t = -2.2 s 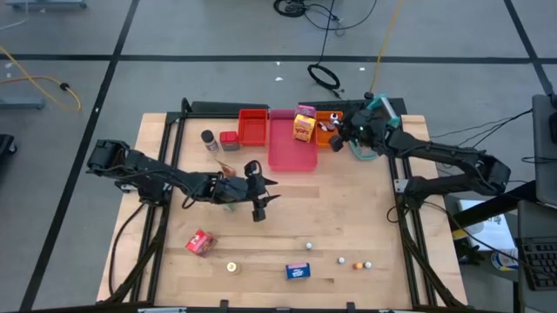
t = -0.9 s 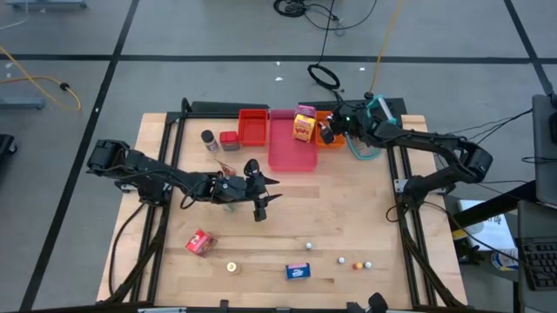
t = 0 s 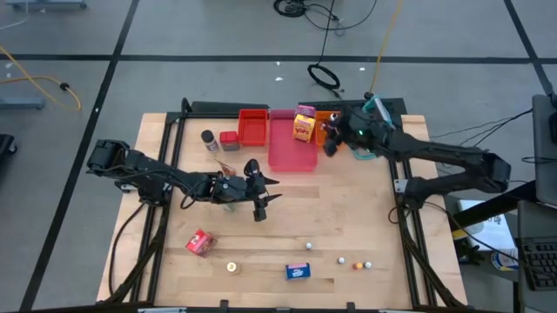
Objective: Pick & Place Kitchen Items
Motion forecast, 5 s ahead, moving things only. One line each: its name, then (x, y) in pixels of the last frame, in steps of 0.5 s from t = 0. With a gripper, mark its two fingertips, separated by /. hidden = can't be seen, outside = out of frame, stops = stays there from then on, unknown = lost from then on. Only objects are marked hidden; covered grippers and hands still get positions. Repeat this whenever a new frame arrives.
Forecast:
robot's right gripper: (323, 127)/(326, 123) (326, 184)/(327, 180) (335, 232)/(334, 228) (342, 265)/(342, 261) (351, 290)/(351, 286) outside (360, 282)/(361, 279) (359, 278)/(362, 271) (360, 271)/(363, 265) stops

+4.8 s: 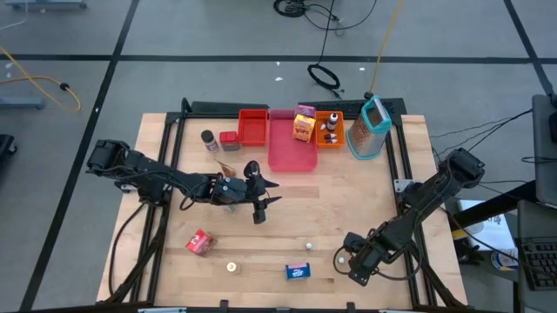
small orange bottle with red cap: hidden hidden hidden hidden hidden (321, 170) (324, 139) hidden hidden hidden hidden
robot's right gripper: (359, 268)/(363, 261) (357, 266)/(359, 263) (358, 268)/(360, 265) (348, 246)/(349, 244) (328, 205)/(329, 203) (324, 167)/(325, 165) (330, 139)/(332, 138) (333, 128)/(335, 126) (331, 123)/(334, 121) (329, 122)/(333, 119) (326, 123)/(331, 120)

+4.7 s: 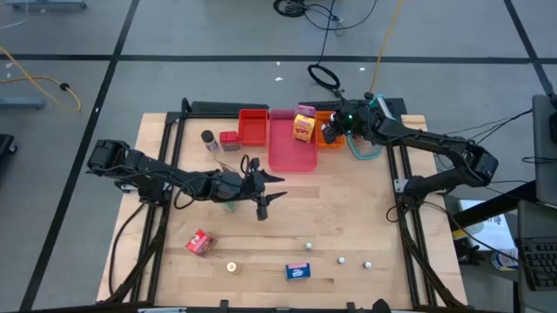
robot's left gripper: (285, 179)/(287, 191) (285, 179)/(287, 191) (284, 180)/(287, 192) (283, 183)/(285, 195) (282, 189)/(283, 200) (281, 193)/(283, 205) stops
robot's right gripper: (329, 122)/(334, 119) (319, 131)/(323, 127) (311, 164)/(313, 160) (319, 208)/(319, 203) (330, 237)/(329, 232) (338, 253)/(337, 249) (345, 256)/(343, 249) (345, 264)/(341, 254) (341, 265)/(338, 256) (338, 262)/(337, 258) (334, 255)/(333, 252)

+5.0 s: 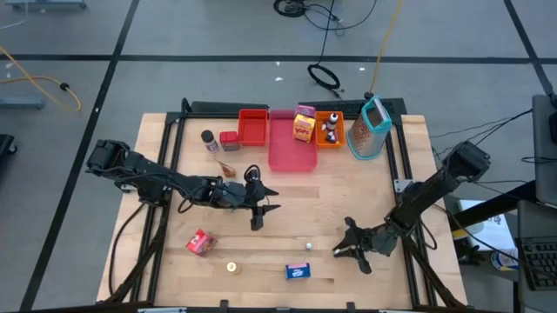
small bottle with white cap: (337, 252) (333, 217) (329, 182) (327, 153) (325, 132) (325, 128) hidden hidden hidden (321, 138) (321, 138)
robot's right gripper: (334, 255)/(333, 252) (326, 222)/(326, 219) (322, 181)/(323, 178) (326, 151)/(328, 149) (329, 133)/(332, 131) (326, 123)/(328, 122) (326, 119)/(329, 118) (324, 118)/(329, 115) (309, 136)/(312, 133) (300, 170)/(301, 166) (305, 213)/(304, 207)

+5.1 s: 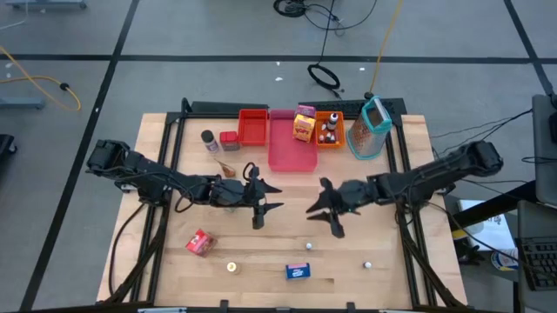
small bottle with white cap: (309, 246) (309, 246) (309, 246) (309, 246) (309, 246) (308, 246) (308, 245) (312, 230) (316, 211) (320, 192) (326, 162)
robot's right gripper: (307, 218)/(307, 213) (319, 236)/(318, 232) (320, 248)/(317, 239) (316, 249)/(314, 239) (310, 250)/(308, 239) (307, 251)/(305, 242) (307, 249)/(306, 244) (306, 246)/(305, 243) (310, 230)/(310, 227) (318, 196)/(318, 194) (322, 161)/(324, 159)

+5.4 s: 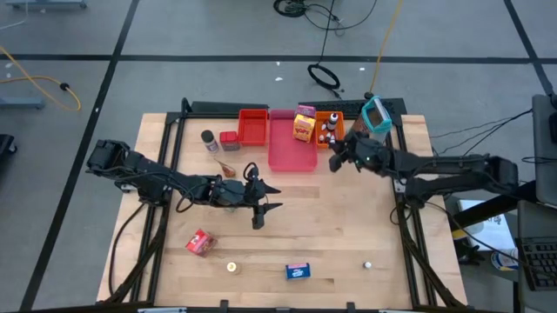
small bottle with white cap: (332, 143) (338, 130) (328, 129) hidden hidden hidden hidden hidden (326, 136) stops
robot's right gripper: (329, 143)/(331, 141) (335, 128)/(337, 127) (329, 124)/(331, 123) (325, 120)/(328, 119) (324, 120)/(328, 118) (324, 120)/(328, 118) (314, 126)/(319, 123) (303, 171)/(304, 166) (315, 232)/(312, 225) (336, 265)/(332, 258) (349, 268)/(348, 262)

